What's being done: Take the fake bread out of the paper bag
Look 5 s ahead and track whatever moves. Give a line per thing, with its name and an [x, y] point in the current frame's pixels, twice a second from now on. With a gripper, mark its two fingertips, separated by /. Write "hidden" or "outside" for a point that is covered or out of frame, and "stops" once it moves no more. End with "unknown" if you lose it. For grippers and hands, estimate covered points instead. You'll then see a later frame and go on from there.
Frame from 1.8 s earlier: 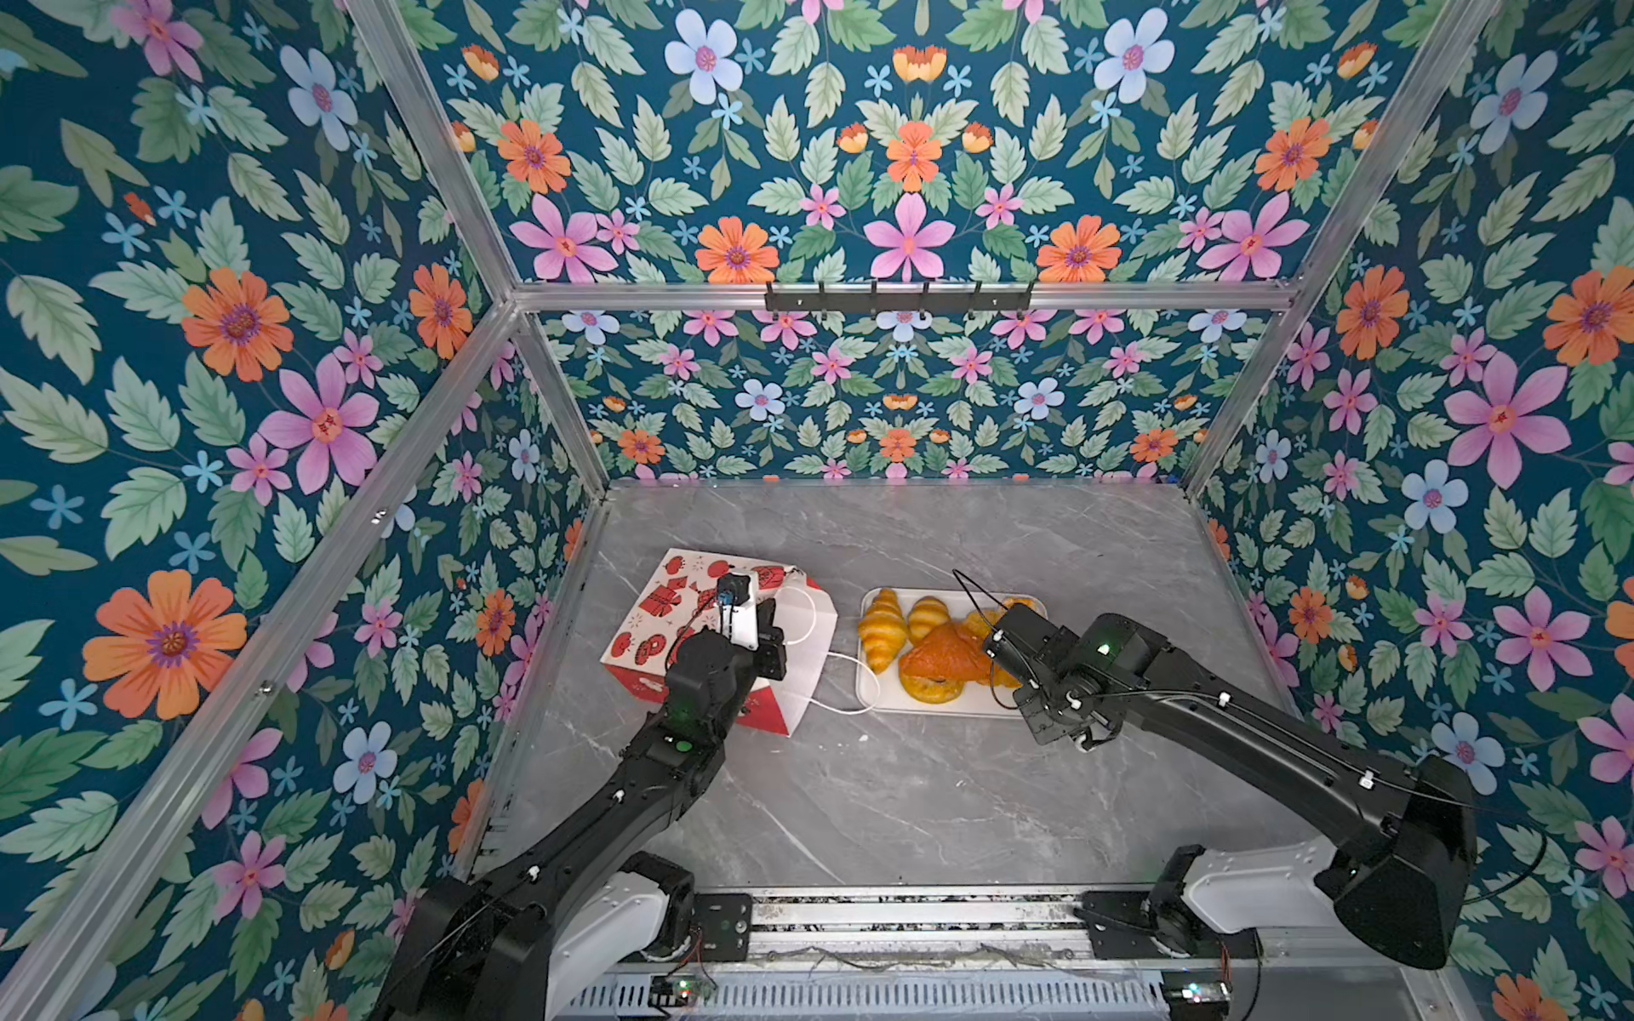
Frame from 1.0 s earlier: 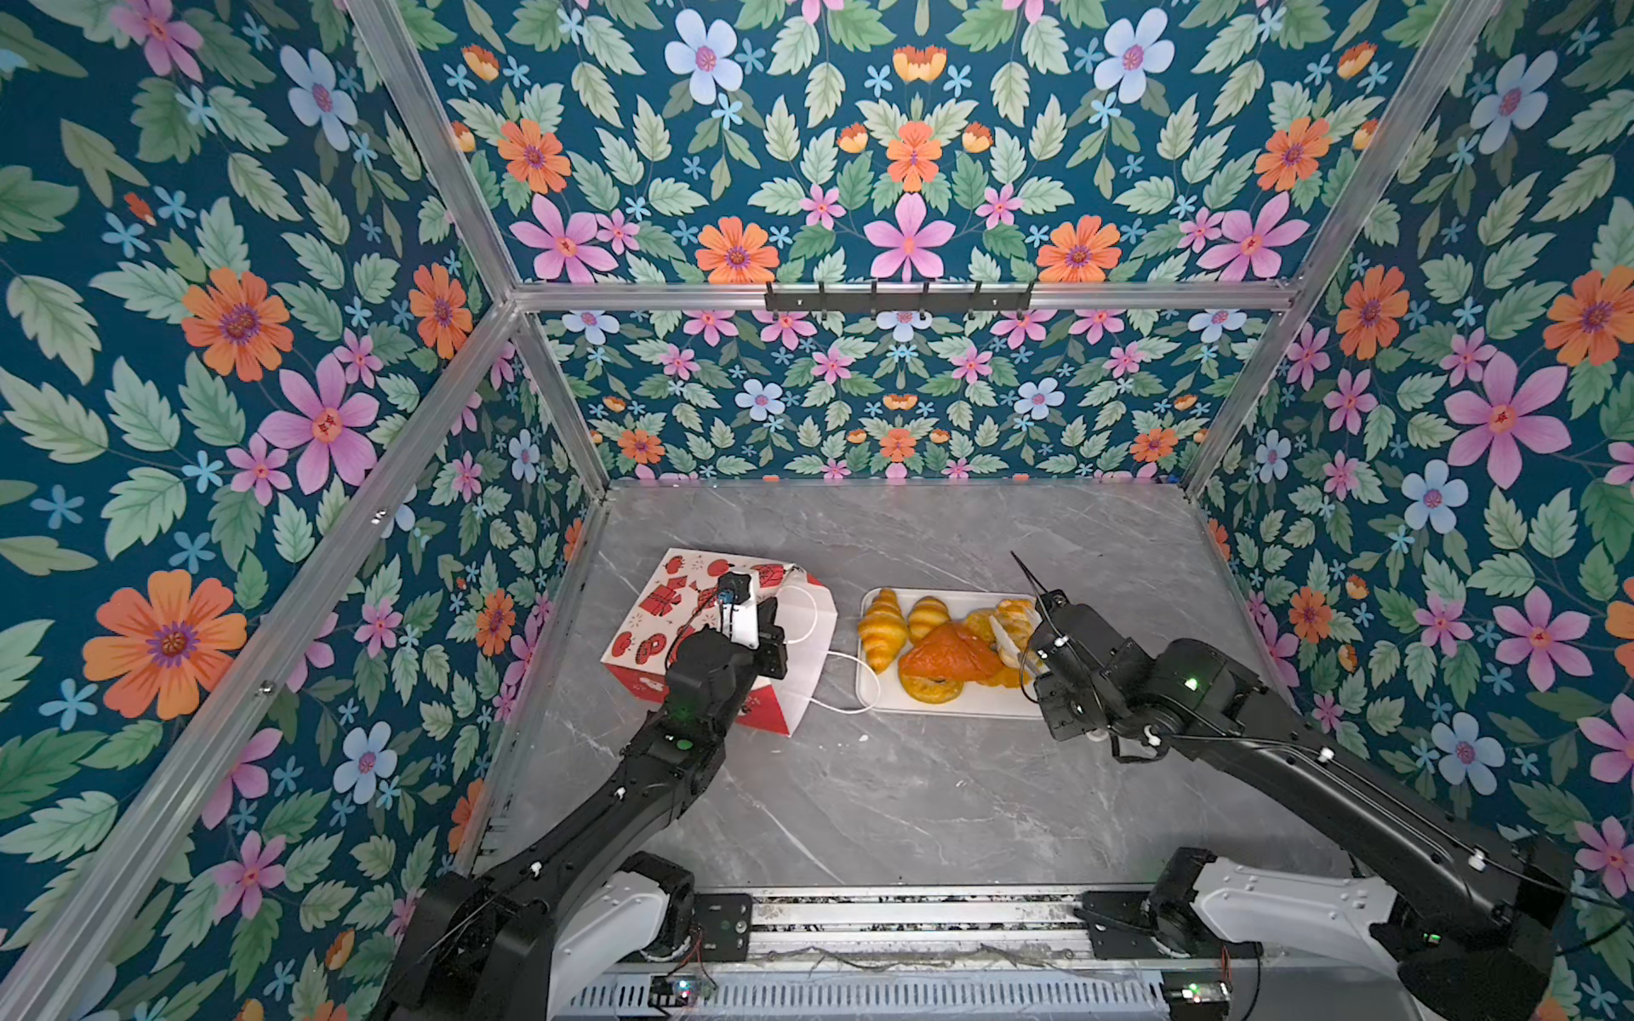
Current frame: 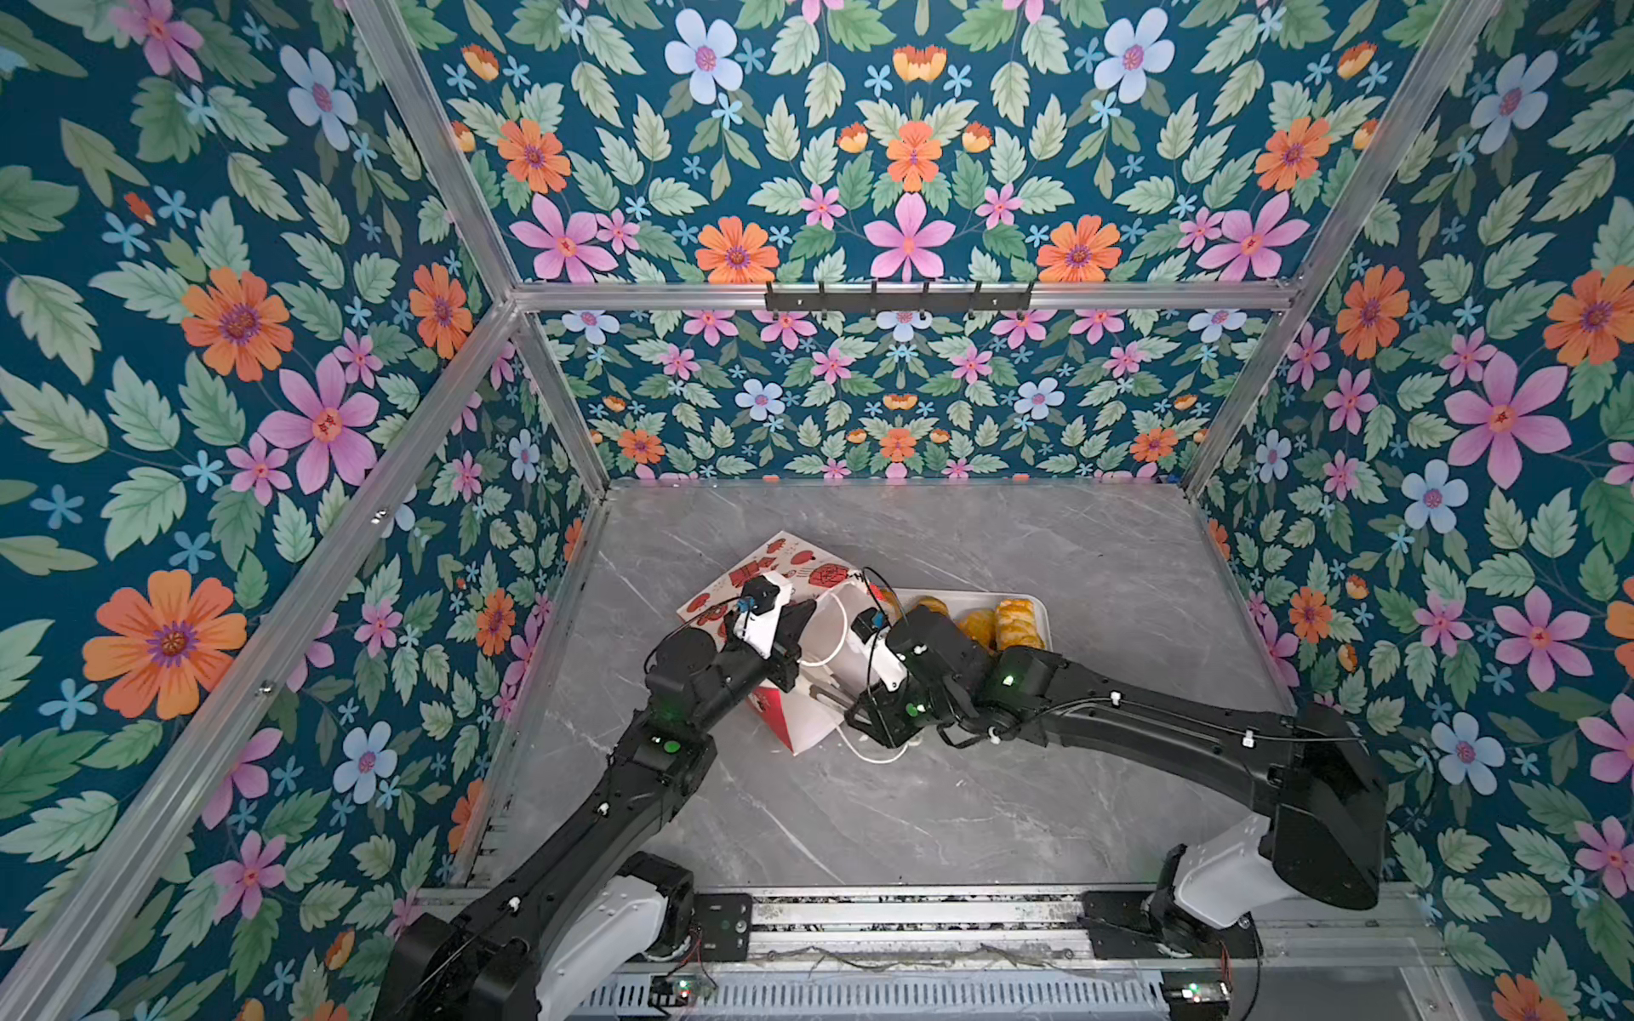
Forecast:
white-tipped metal tongs: [848, 702] [826, 686] [817, 679] [809, 671] [807, 669] [846, 677] hidden hidden hidden hidden [855, 679]
robot's right gripper: [849, 717]/[866, 705] [829, 701]/[850, 691] [832, 690]/[854, 682] [816, 691]/[837, 685] [807, 689]/[820, 685] [846, 690]/[857, 685] [827, 698]/[843, 691] [804, 693]/[825, 685] [797, 683]/[810, 679] [822, 686]/[831, 683] [852, 690]/[861, 687]

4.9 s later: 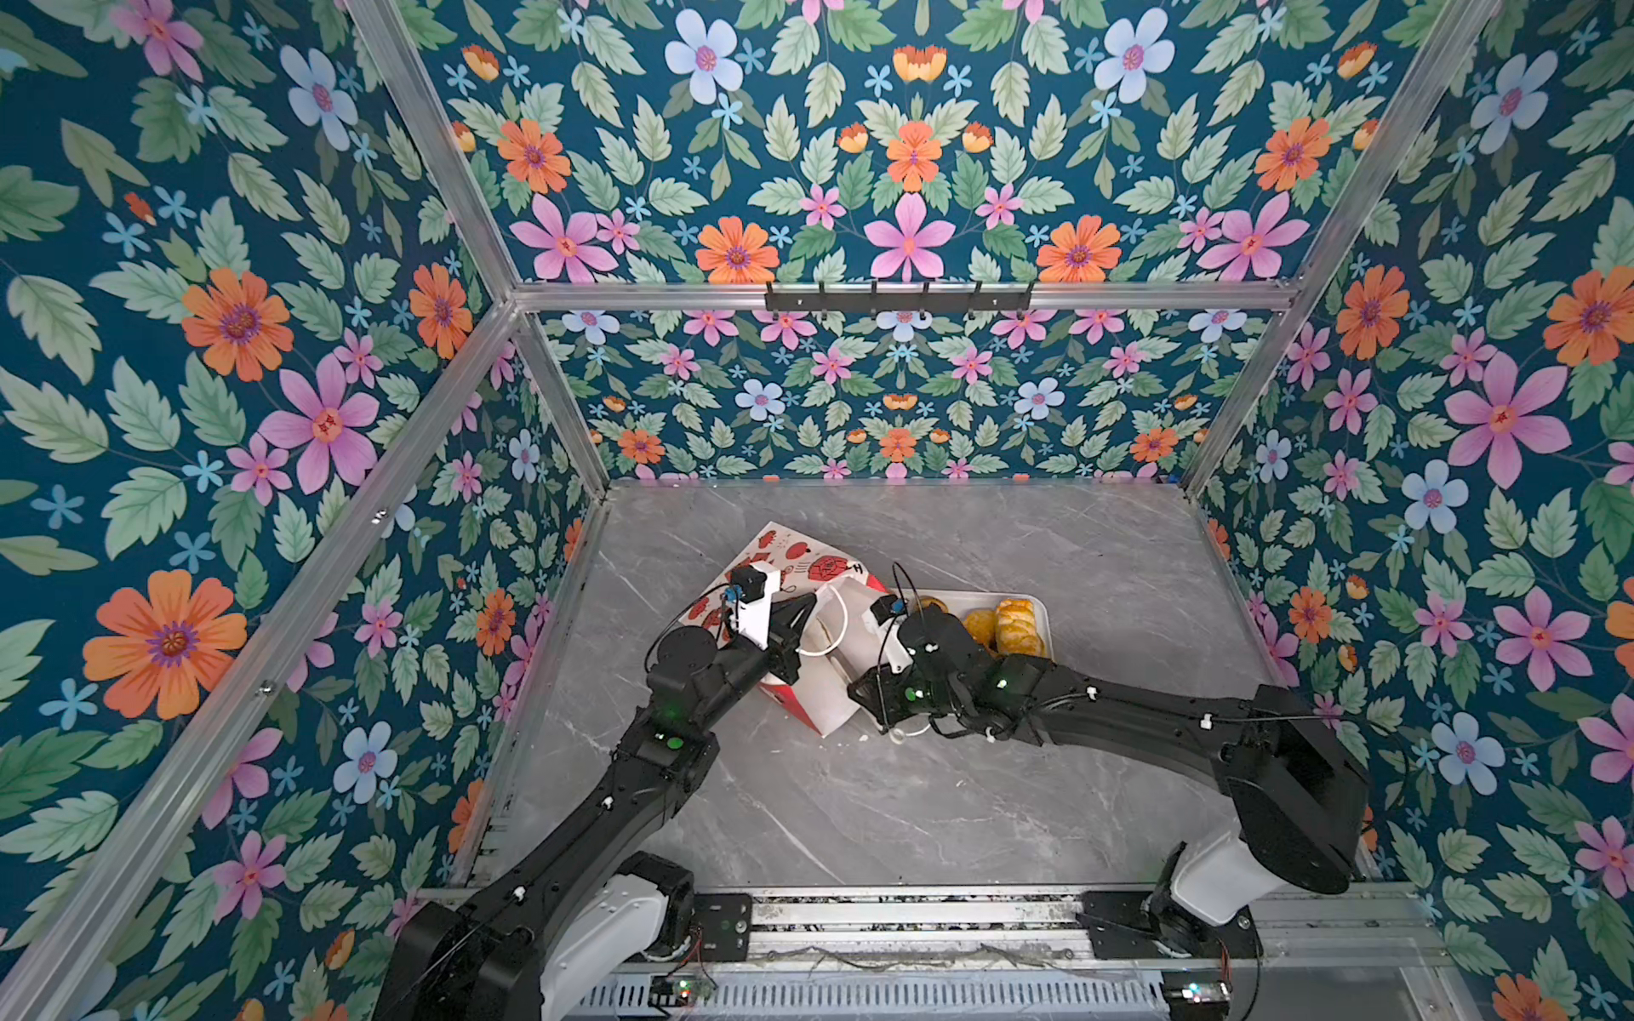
white-tipped metal tongs: [855, 679] hidden hidden hidden hidden hidden hidden [814, 682] [847, 694] [885, 689] [895, 675]
robot's right gripper: [851, 691]/[860, 687] [824, 693]/[837, 689] [804, 684]/[818, 684] [791, 684]/[809, 685] [778, 682]/[795, 683] [771, 681]/[787, 682] [786, 682]/[791, 682] [820, 698]/[828, 698] [853, 718]/[861, 717] [897, 716]/[906, 712] [923, 707]/[933, 699]

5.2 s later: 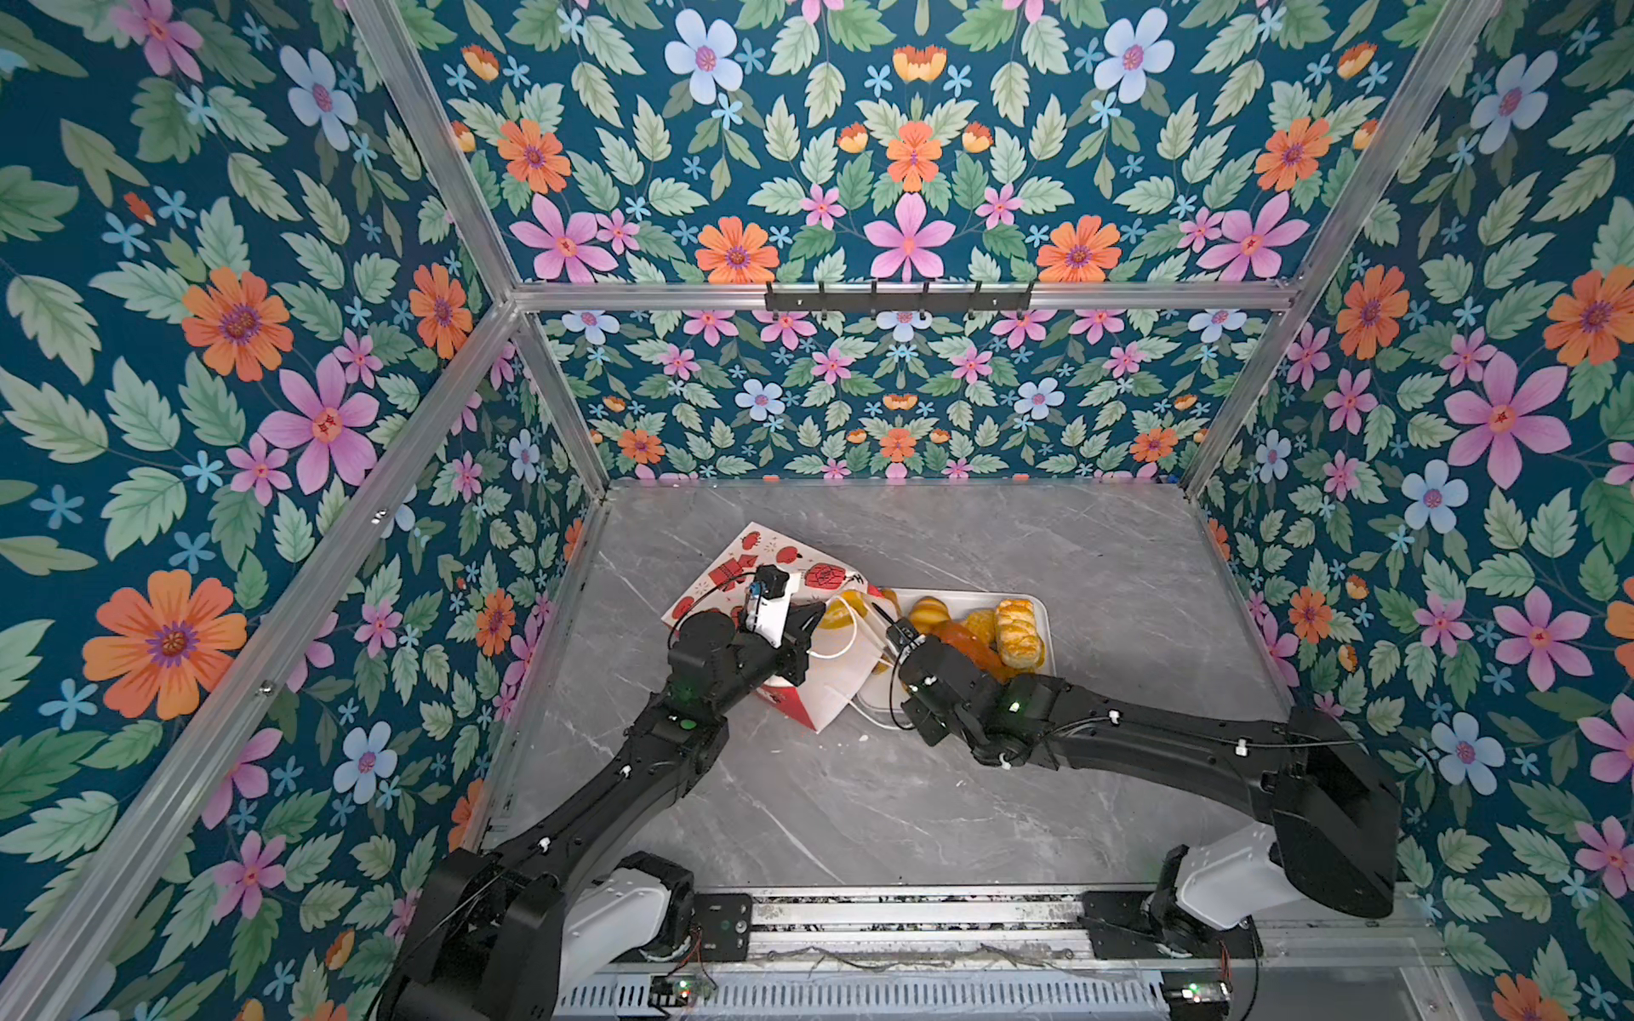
pumpkin-shaped yellow bread: [835, 613] [825, 628] [822, 641] [822, 666] [827, 702] [820, 717] [820, 719] [820, 720] [837, 705] stops
white-tipped metal tongs: [899, 669] [868, 694] [876, 707] [883, 725] [899, 748] [906, 761] [909, 767] [911, 773] [929, 773] [918, 777] [914, 791]
robot's right gripper: [918, 687]/[928, 680] [893, 699]/[901, 690] [905, 725]/[913, 716] [906, 747]/[917, 734] [924, 776]/[939, 756] [922, 800]/[940, 775] [922, 811]/[940, 783] [920, 807]/[939, 778] [947, 802]/[967, 774] [931, 796]/[951, 767] [915, 778]/[937, 750]

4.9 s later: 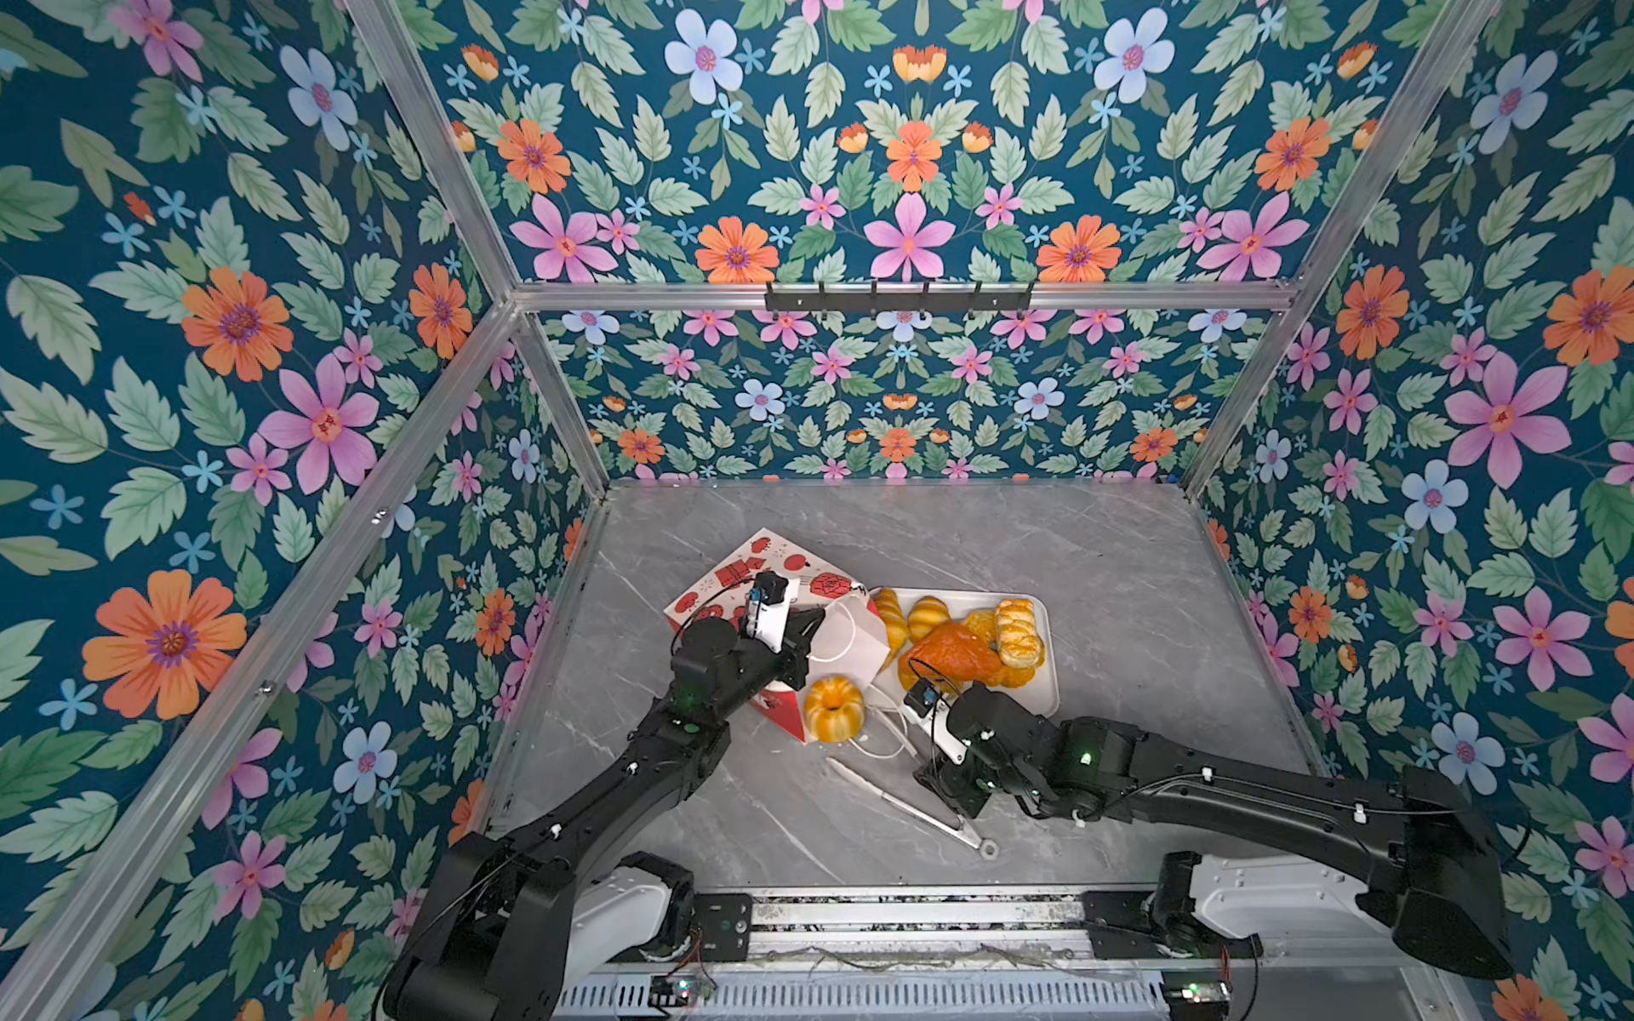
white-tipped metal tongs: [914, 791] [914, 791] [914, 791] [912, 791] [928, 791] [932, 791] [930, 792] [927, 794] [940, 801] [950, 809] [950, 809]
robot's right gripper: [917, 778]/[939, 750] [923, 808]/[954, 767] [917, 826]/[951, 782] [902, 810]/[924, 781] [925, 808]/[943, 784] [926, 800]/[945, 776] [926, 811]/[946, 788] [929, 814]/[956, 786] [941, 819]/[974, 791] [946, 832]/[983, 801] [937, 834]/[975, 804]

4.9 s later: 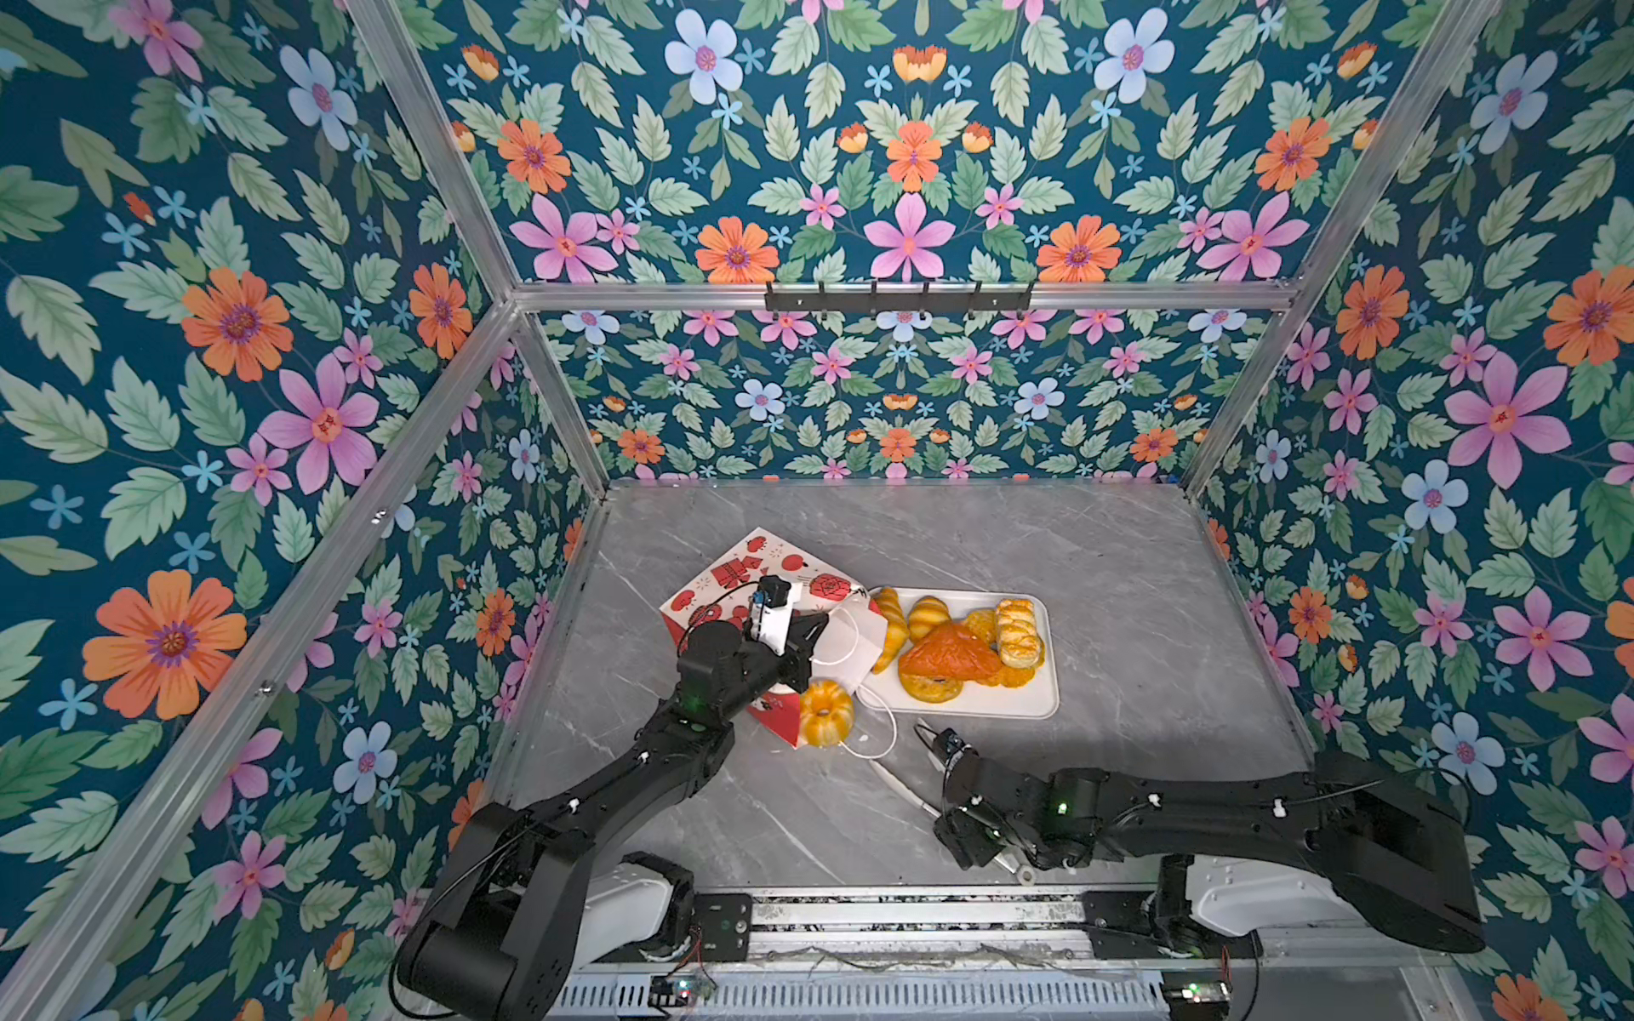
pumpkin-shaped yellow bread: [825, 712] [825, 712] [825, 712] [825, 712] [825, 712] [825, 711] [825, 710] [826, 711] [827, 709] [832, 705] [871, 696]
white-tipped metal tongs: [950, 809] [951, 806] [954, 803] [944, 790] [931, 775] [918, 762] [905, 750] [902, 752] [896, 746] [899, 739] [935, 738]
robot's right gripper: [940, 838]/[979, 806] [941, 823]/[963, 806] [947, 823]/[966, 804] [942, 817]/[961, 790] [925, 795]/[947, 764] [917, 780]/[940, 747] [898, 767]/[922, 733] [896, 771]/[921, 736] [888, 766]/[914, 733] [887, 757]/[908, 731] [931, 762]/[953, 738]

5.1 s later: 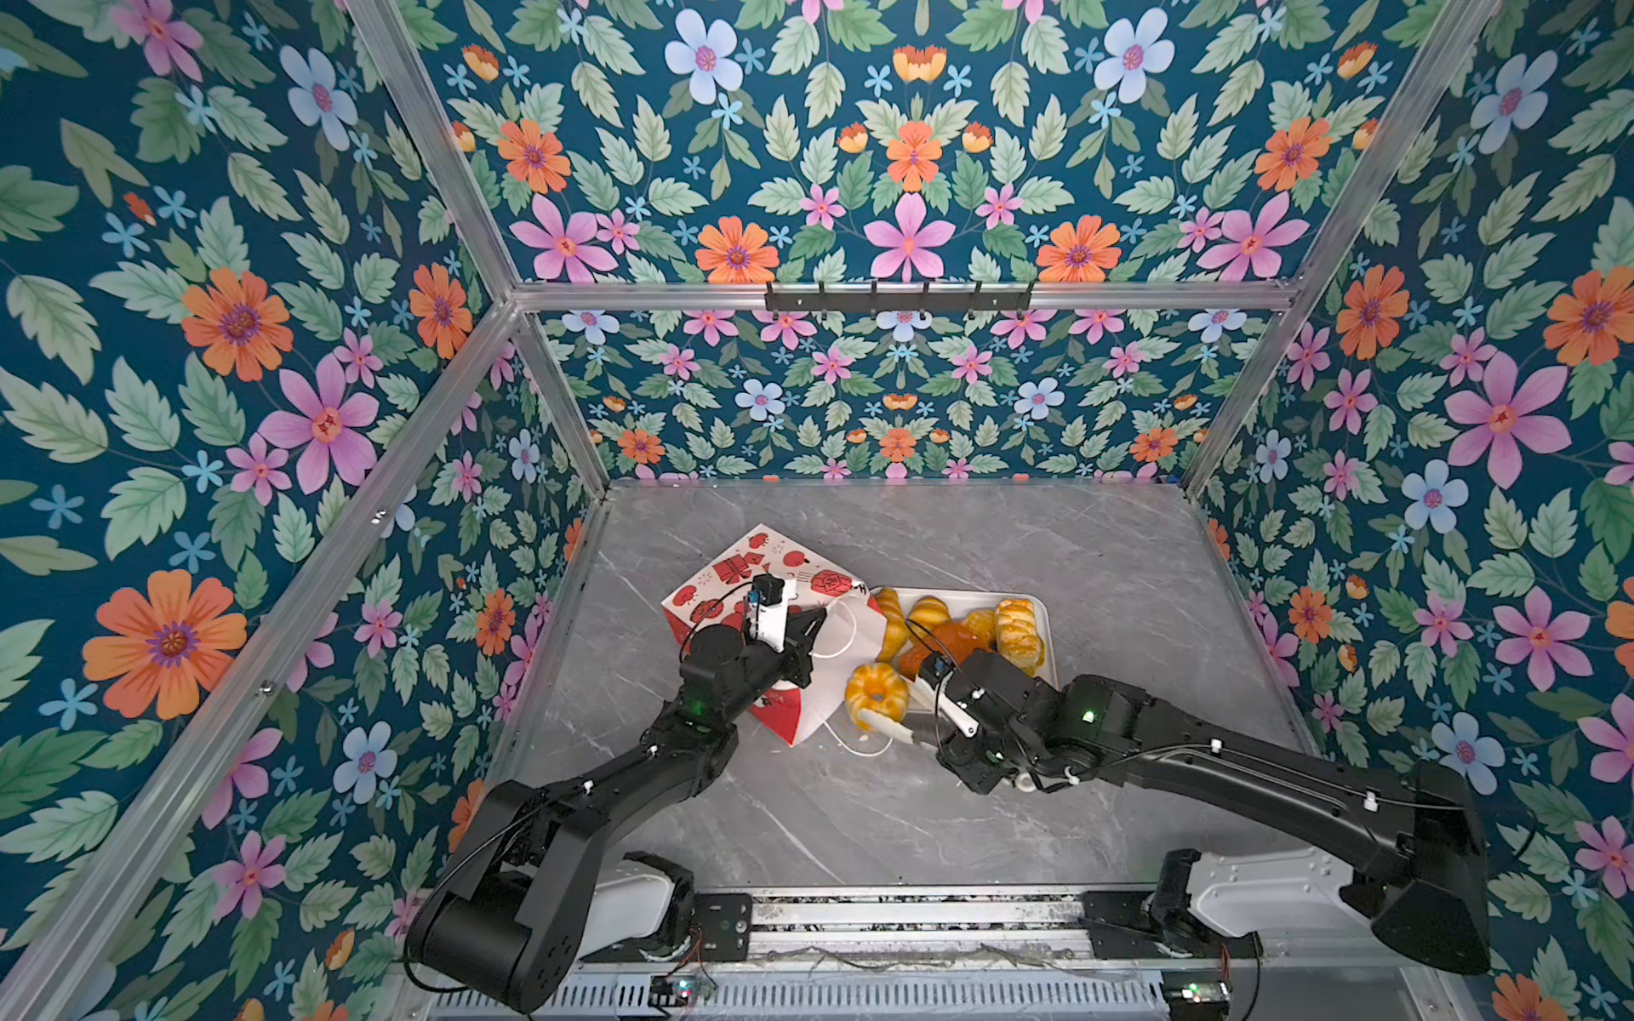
red and white paper bag: [771, 633] [756, 633] [747, 633] [739, 633] stops
pumpkin-shaped yellow bread: [878, 694] [923, 620] [927, 605] [921, 605] [914, 605] [905, 610] stops
white-tipped metal tongs: [942, 738] [980, 674] [983, 657] [977, 651] [970, 646] [959, 646] [957, 648] [957, 648] [960, 641] [1009, 607] hidden
robot's left gripper: [822, 611]/[822, 611] [807, 609]/[807, 609] [787, 605]/[787, 605] [781, 606]/[781, 606] [780, 610]/[780, 610] [779, 611]/[779, 611] [781, 613]/[781, 613] [781, 613]/[781, 613] [782, 612]/[782, 612] [780, 609]/[780, 609] [763, 596]/[763, 596]
robot's right gripper: [941, 758]/[965, 734] [987, 693]/[1016, 676] [961, 643]/[988, 631] [947, 654]/[973, 642] [959, 664]/[986, 652] [947, 664]/[973, 653] [946, 668]/[975, 655] [947, 669]/[979, 654] [946, 662]/[978, 647] [987, 624]/[1024, 615] [1099, 655]/[1134, 664]

